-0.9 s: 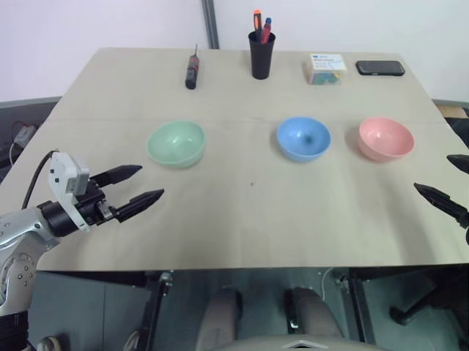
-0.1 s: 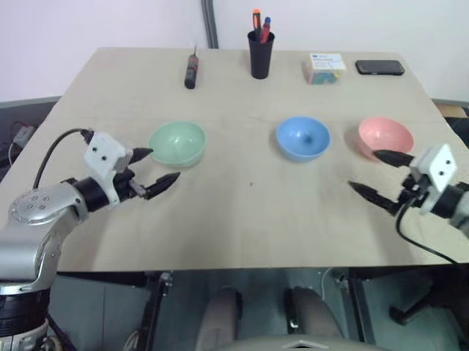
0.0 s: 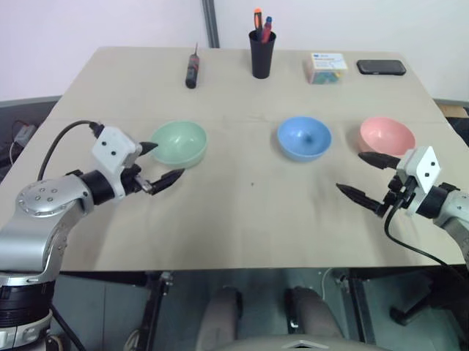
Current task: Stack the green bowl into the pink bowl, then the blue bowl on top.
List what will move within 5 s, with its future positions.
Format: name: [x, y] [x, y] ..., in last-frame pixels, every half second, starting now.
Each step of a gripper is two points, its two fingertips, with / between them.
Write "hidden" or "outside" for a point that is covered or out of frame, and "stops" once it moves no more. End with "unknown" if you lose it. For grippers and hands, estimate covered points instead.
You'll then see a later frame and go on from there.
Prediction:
pink bowl: [386, 139] [388, 137] [390, 135] [366, 150] [326, 172] [309, 182] stops
green bowl: [177, 144] [177, 144] [177, 144] [177, 144] [177, 144] [177, 144] [174, 143] [197, 132] [305, 143] [309, 178] [309, 178]
left gripper: [158, 145]/[185, 169] [184, 149]/[206, 177] [210, 153]/[226, 185] [212, 158]/[227, 189] [204, 155]/[221, 184] [179, 141]/[200, 168] [180, 148]/[193, 166] [210, 154]/[215, 160] [294, 168]/[296, 177] [310, 162]/[296, 196] [236, 137]/[248, 159]
right gripper: [358, 154]/[336, 184] [366, 148]/[347, 171] [375, 142]/[358, 157] [361, 161]/[343, 176] [327, 188]/[310, 209] [316, 170]/[296, 201] [319, 156]/[297, 191] [331, 158]/[308, 191] [380, 184]/[344, 209] [383, 183]/[345, 207] [380, 144]/[350, 173]

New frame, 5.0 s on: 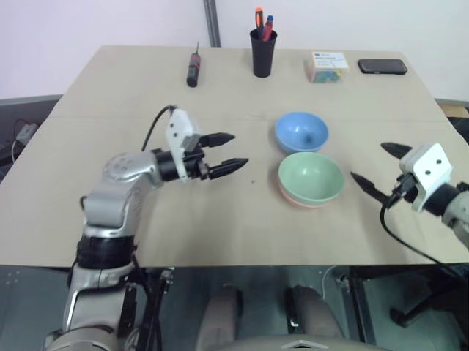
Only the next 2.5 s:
blue bowl: [300, 134] [297, 133] [297, 134] [307, 136] [317, 139] [317, 141]
left gripper: [236, 137]/[248, 159] [229, 145]/[243, 168] [219, 152]/[233, 178] [213, 153]/[226, 180] [208, 155]/[220, 183] [206, 156]/[217, 186]
right gripper: [380, 144]/[350, 173] [344, 147]/[328, 139] [322, 152]/[315, 126] [329, 160]/[324, 148] [336, 167]/[333, 169] [335, 173]/[332, 181]

